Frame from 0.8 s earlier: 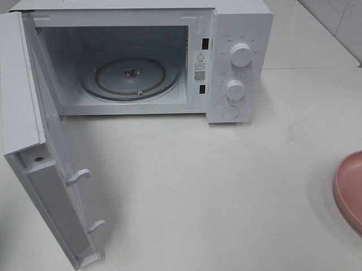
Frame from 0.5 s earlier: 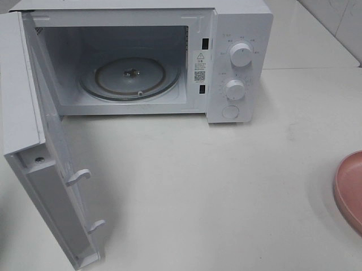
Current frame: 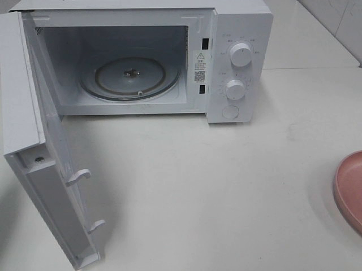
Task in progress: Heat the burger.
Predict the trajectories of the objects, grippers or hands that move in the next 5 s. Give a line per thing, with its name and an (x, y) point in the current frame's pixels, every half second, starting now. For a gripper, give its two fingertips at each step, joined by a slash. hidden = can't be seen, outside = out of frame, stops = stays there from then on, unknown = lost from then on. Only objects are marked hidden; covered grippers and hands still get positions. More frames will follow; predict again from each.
white microwave door: (45, 137) (45, 137) (72, 121) (103, 98) (115, 80) (116, 73) stops
black robot gripper: outside outside (53, 126)/(42, 98) (98, 113)/(81, 88) (145, 86)/(122, 67) (183, 75)/(158, 58) (198, 71)/(172, 55) (208, 68)/(181, 51) (201, 118)/(195, 100) (183, 182)/(178, 152) outside

